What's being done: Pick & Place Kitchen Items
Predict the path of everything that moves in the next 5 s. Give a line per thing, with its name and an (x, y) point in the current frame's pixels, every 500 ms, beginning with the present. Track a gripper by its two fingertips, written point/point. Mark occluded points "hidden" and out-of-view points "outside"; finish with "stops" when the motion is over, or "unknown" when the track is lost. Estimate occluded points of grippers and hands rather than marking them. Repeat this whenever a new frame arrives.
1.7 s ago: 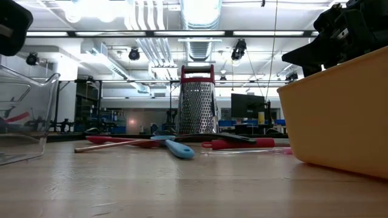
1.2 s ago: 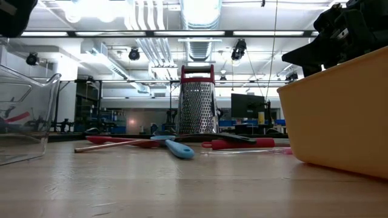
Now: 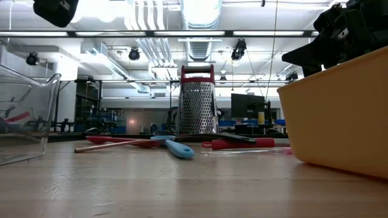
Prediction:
copper metal straw: (135, 142) (135, 142) (135, 142) (135, 142) (135, 142) (135, 142) (135, 142) (135, 142) (133, 141) (129, 130) (128, 114)
robot's left gripper: outside outside outside outside (146, 41)/(150, 33) (147, 101)/(153, 99) (137, 124)/(141, 125) (134, 138)/(137, 141) (135, 138)/(135, 139) (125, 132)/(124, 133) (124, 87)/(121, 87)

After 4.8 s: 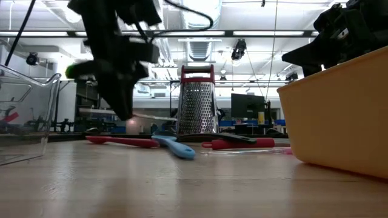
robot's left gripper: (131, 111)/(129, 112) (84, 26)/(78, 24) outside outside outside outside outside outside outside outside outside

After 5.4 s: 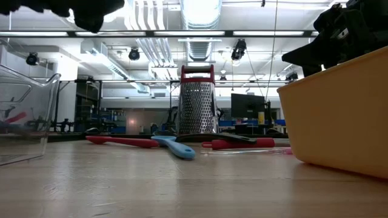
robot's left gripper: outside (102, 8)/outside (85, 22)/(74, 14) (72, 31)/(57, 23) (78, 47)/(66, 41) stops
robot's right gripper: (281, 58)/(281, 58) (281, 57)/(281, 58) (281, 57)/(281, 58) (281, 58)/(281, 58) (281, 58)/(281, 58) (281, 57)/(281, 58) (279, 40)/(279, 40) (275, 38)/(275, 38) (247, 46)/(247, 46) (222, 83)/(223, 84) (191, 105)/(200, 107)

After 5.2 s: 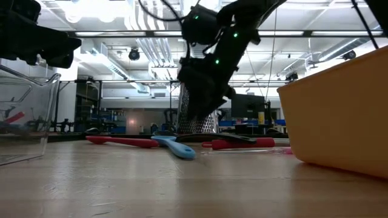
black slotted spoon: (204, 137) (203, 135) (202, 132) (203, 128) (205, 123) (222, 100) (265, 36) (305, 5) (346, 25) (373, 44) (377, 54)
robot's right gripper: (188, 122)/(198, 122) (194, 144)/(202, 139) (197, 142)/(200, 140) (195, 137)/(195, 137) (200, 135)/(200, 135) (214, 118)/(214, 118) (256, 50)/(256, 50) outside outside outside outside

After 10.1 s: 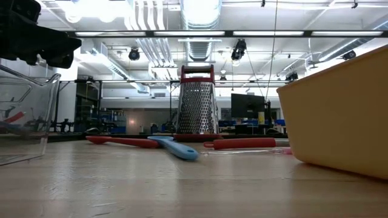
robot's right gripper: outside outside outside outside outside outside (342, 35)/(342, 36) (246, 67)/(246, 67) (230, 106)/(227, 103) (230, 139)/(226, 134) (231, 149)/(228, 145)

